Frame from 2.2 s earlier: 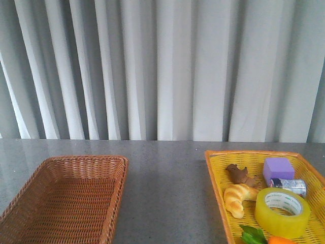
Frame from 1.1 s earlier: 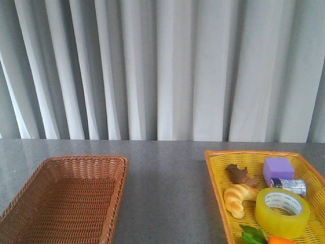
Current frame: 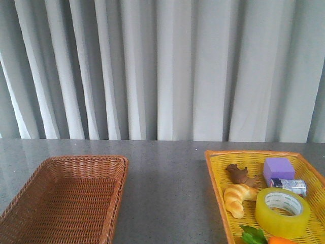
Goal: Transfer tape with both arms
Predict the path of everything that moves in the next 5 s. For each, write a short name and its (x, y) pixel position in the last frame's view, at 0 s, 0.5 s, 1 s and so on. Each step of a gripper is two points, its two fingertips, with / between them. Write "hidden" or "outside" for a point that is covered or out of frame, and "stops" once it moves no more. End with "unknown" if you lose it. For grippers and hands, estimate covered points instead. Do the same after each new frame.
yellow tape roll: (282, 213) (282, 213) (282, 213) (282, 213) (282, 213) (282, 213) (283, 214) (283, 215) (284, 215) (250, 186) (199, 178)
robot's left gripper: outside outside outside outside outside (39, 227)/outside stops
robot's right gripper: outside outside outside outside outside (314, 218)/outside (306, 200)/outside (294, 214)/(314, 215) (299, 214)/(308, 214) (291, 165)/(300, 164) (187, 180)/(193, 176)

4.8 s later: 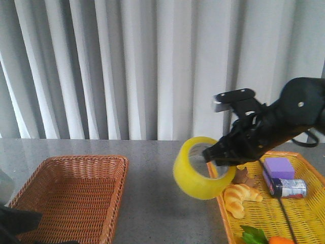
yellow tape roll: (204, 168) (193, 194) (181, 219) (174, 234) (174, 234) (174, 234) (174, 234) (174, 234) (175, 234) (174, 231) (139, 191)
robot's left gripper: (41, 228)/outside (41, 228)/outside (41, 228)/outside (41, 228)/outside (43, 223)/(69, 243) (82, 197)/(106, 216) (148, 197)/(166, 214) (162, 207)/(177, 221) (162, 219)/(172, 228) (162, 221)/(167, 226) (125, 160)/(132, 165)
robot's right gripper: (220, 160)/(227, 158) (176, 205)/(183, 201) (177, 215)/(188, 207) (200, 185)/(220, 173) outside outside outside stops

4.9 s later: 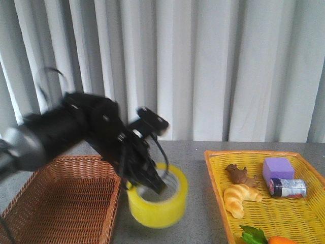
yellow tape roll: (157, 196) (67, 170) (69, 208) (69, 211) stops
robot's left gripper: (142, 175)/(149, 180) (52, 154)/(60, 158) (55, 196)/(62, 199) (53, 193)/(68, 198) (31, 156)/(54, 162) outside outside outside outside outside outside

